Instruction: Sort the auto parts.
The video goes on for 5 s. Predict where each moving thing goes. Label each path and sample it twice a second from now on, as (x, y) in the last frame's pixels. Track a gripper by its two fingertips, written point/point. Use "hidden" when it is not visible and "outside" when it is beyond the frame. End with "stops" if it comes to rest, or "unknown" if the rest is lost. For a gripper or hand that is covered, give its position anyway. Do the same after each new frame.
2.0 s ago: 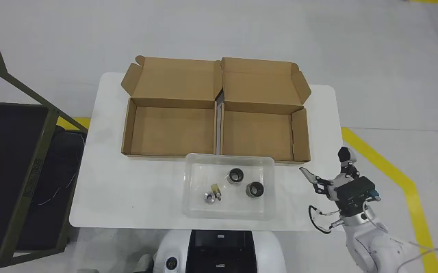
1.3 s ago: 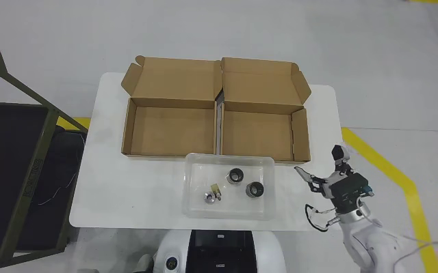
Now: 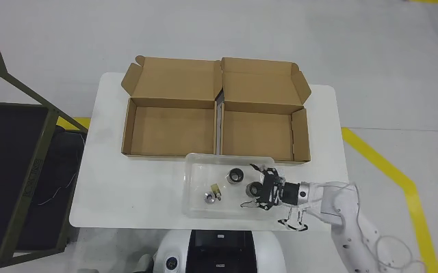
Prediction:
dark metal cylindrical bushing: (255, 190) (255, 190) (255, 190) (255, 190) (255, 190) (255, 189) (253, 182) (244, 167) (237, 142) (231, 122) (227, 121)
right gripper: (241, 205)/(250, 164) (253, 208)/(253, 169) (254, 210)/(252, 172) (253, 211)/(251, 173) (250, 201)/(248, 179) (250, 198)/(247, 181) (249, 191)/(248, 173) (242, 177)/(245, 159) (230, 152)/(240, 132) (222, 134)/(235, 109) (218, 134)/(232, 108)

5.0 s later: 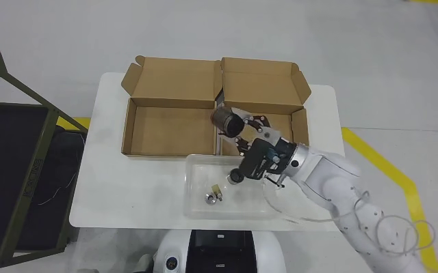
dark metal cylindrical bushing: (227, 121) (233, 126) (240, 130) stops
right gripper: (218, 134)/(232, 108) (225, 137)/(237, 113) (232, 139)/(244, 119) (233, 140)/(243, 122) (231, 139)/(240, 120) (228, 138)/(239, 114) (225, 137)/(238, 108) (220, 155)/(234, 117) (221, 190)/(231, 147) (228, 206)/(234, 167) (233, 201)/(239, 168)

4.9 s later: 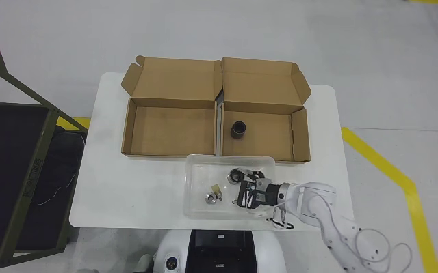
dark metal cylindrical bushing: (235, 177) (235, 177) (235, 177) (235, 177) (231, 173) (220, 160) (225, 145) (230, 130) (235, 115) (238, 118) (253, 126)
right gripper: (232, 202)/(238, 169) (235, 197)/(240, 167) (231, 190)/(238, 165) (229, 184)/(234, 167) (225, 181)/(231, 162) (214, 171)/(222, 147) (218, 157)/(229, 131) (222, 142)/(237, 115) (226, 128)/(244, 100) (228, 128)/(245, 103) (245, 133)/(260, 115)

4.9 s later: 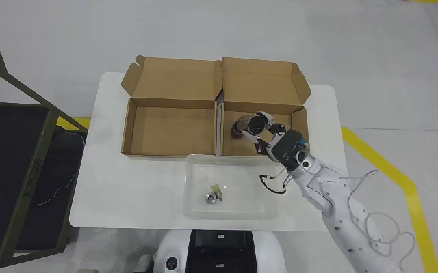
dark metal cylindrical bushing: (251, 124) (263, 134) (262, 132) (258, 133) (255, 135) stops
right gripper: (242, 132)/(257, 113) (254, 138)/(270, 123) (253, 135)/(268, 121) (250, 136)/(264, 122) (247, 138)/(261, 124) (241, 138)/(262, 116) (226, 156)/(247, 122) (209, 187)/(223, 142) (209, 204)/(216, 161) (211, 205)/(216, 163) (212, 208)/(213, 168)

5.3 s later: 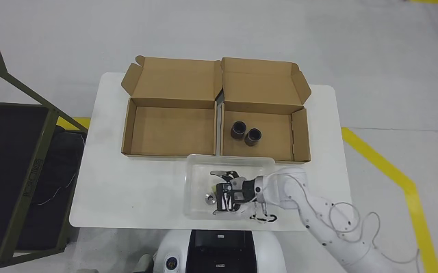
small silver metal part: (211, 199) (211, 199) (210, 198) (210, 196) (209, 188) (207, 175) (207, 162) (214, 148) (221, 135) (219, 129) (204, 134)
right gripper: (213, 213)/(210, 173) (211, 210)/(208, 176) (210, 208)/(205, 181) (208, 204)/(203, 185) (205, 195)/(203, 179) (202, 182)/(203, 166) (201, 170)/(205, 153) (208, 158)/(216, 139) (215, 146)/(226, 125) (213, 140)/(225, 119) (199, 142)/(207, 124)

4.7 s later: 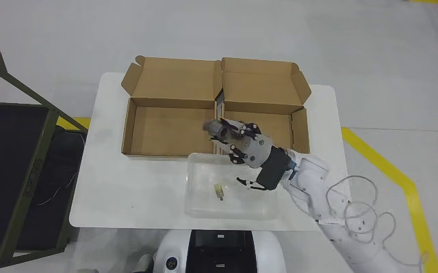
small silver metal part: (216, 128) (197, 138) (188, 139) (179, 140) (173, 142) stops
right gripper: (210, 139)/(221, 119) (191, 145)/(198, 128) (182, 145)/(188, 129) (172, 146)/(176, 131) (168, 146)/(170, 132) (165, 144)/(169, 127) (160, 141)/(164, 118) (153, 142)/(157, 109) (168, 163)/(172, 122) (191, 190)/(193, 146) (214, 201)/(216, 160)

